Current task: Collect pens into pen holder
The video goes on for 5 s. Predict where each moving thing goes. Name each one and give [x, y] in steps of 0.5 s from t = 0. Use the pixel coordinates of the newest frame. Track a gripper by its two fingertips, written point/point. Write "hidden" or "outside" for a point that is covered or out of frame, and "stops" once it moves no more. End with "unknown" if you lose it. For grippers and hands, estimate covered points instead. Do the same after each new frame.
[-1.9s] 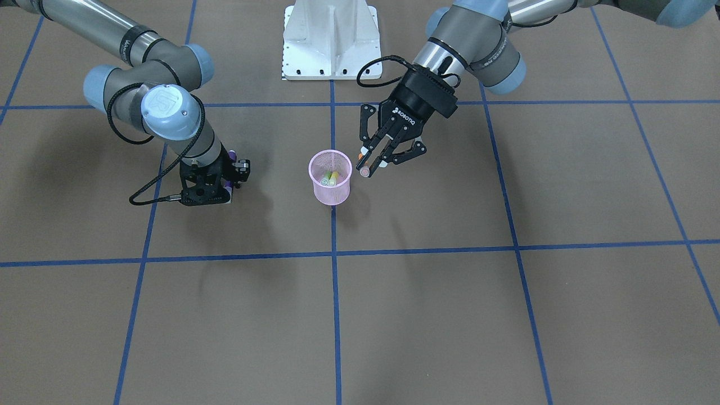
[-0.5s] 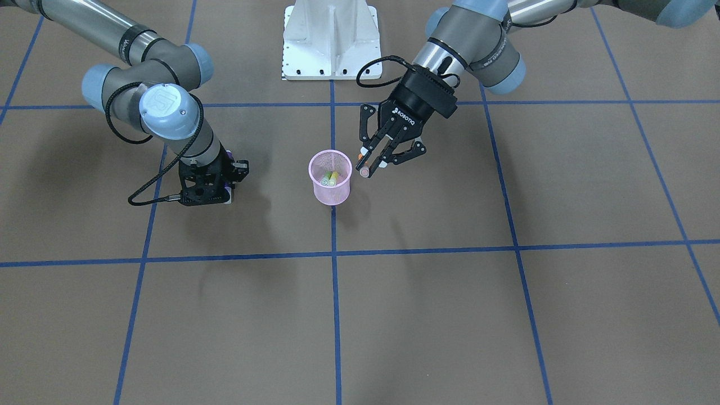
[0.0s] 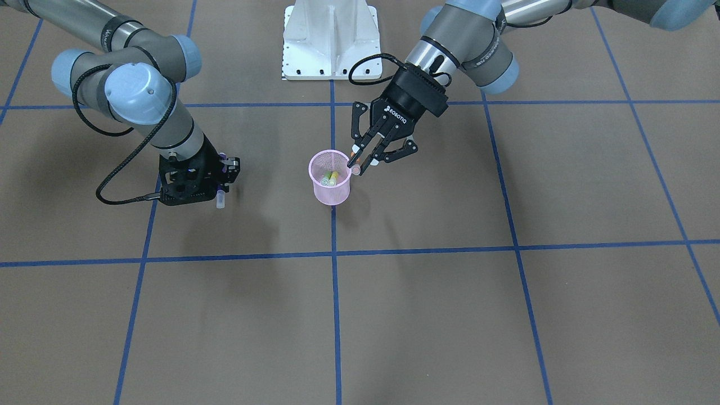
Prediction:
orange pen: [356, 160] [348, 163] [342, 166] [343, 169] [343, 171] [338, 179] stops
purple pen: [222, 181] [220, 182] [218, 183] [217, 182] [217, 181] [222, 184] [232, 184] [248, 180] [308, 157] [324, 154] [328, 157]
robot's left gripper: [356, 174]/[348, 168] [344, 186]/[337, 180] [336, 180]/[329, 175] [335, 182]/[328, 177] [335, 184]/[328, 179] [338, 184]/[319, 169] [349, 181]/[312, 153] [386, 201]/[346, 178] [453, 212]/[411, 196] [488, 220]/[447, 206] [494, 221]/[452, 208]
robot's right gripper: [225, 190]/[217, 191] [220, 193]/[212, 195] [222, 191]/[214, 193] [221, 191]/[213, 193] [221, 189]/[213, 191] [220, 191]/[212, 193] [241, 190]/[233, 194] [265, 182]/[256, 188] [316, 166]/[308, 172] [344, 158]/[337, 164] [343, 167]/[336, 172]

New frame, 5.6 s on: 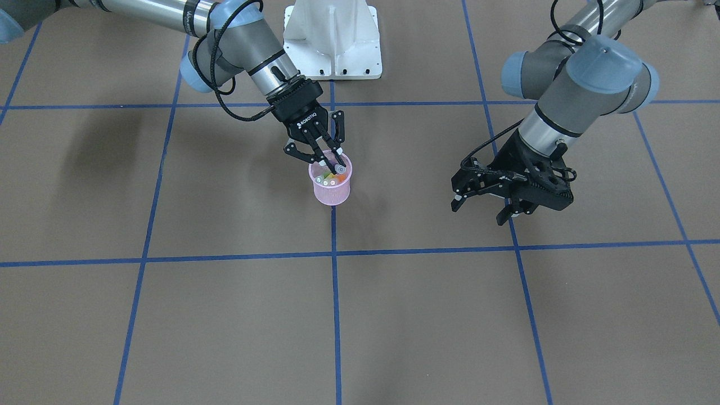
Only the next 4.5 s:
robot's left gripper: [495, 223]/[453, 210] [495, 223]/[453, 210] [507, 223]/[465, 211] [610, 230]/[562, 219] [705, 219]/[653, 203] outside/[676, 198] outside outside outside outside
robot's right gripper: [344, 169]/[337, 174] [357, 151]/[329, 172] [358, 136]/[319, 166] [287, 160]/[238, 185] [139, 192]/[83, 206] [40, 230]/outside outside outside outside outside

